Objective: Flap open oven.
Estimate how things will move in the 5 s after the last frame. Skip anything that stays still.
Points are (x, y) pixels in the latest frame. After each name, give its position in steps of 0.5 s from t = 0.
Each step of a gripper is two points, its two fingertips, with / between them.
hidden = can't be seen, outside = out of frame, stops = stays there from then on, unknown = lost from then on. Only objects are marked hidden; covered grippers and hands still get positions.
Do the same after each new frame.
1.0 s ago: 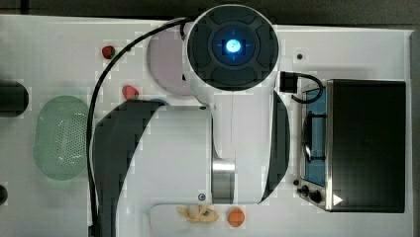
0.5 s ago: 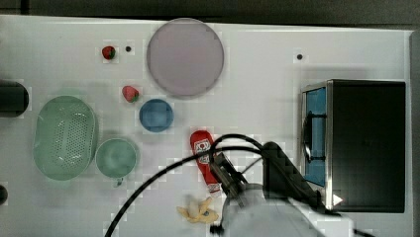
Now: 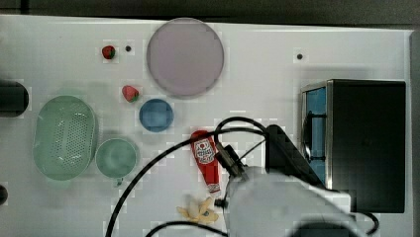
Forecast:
blue oven door with black handle: (316, 136) (316, 136) (316, 136) (316, 136) (316, 136) (316, 136) (316, 136) (316, 136) (304, 136) (290, 135) (281, 135)
gripper: (251, 189)/(234, 166) (249, 185)/(239, 173) (286, 166)/(274, 159) (318, 155)/(306, 151) (330, 148)/(319, 146) (326, 143)/(315, 141) (325, 142)/(315, 140) (325, 140)/(314, 140) (308, 136)/(297, 137) (278, 135)/(269, 136) (260, 138)/(252, 140)

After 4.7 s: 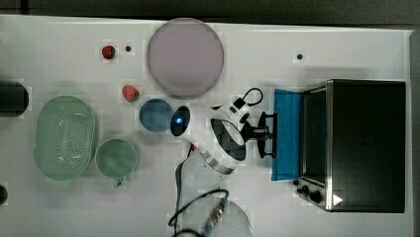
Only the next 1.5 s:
gripper: (268, 136)/(260, 136) (258, 141)/(250, 142) (257, 138)/(250, 139) (237, 132)/(229, 127)

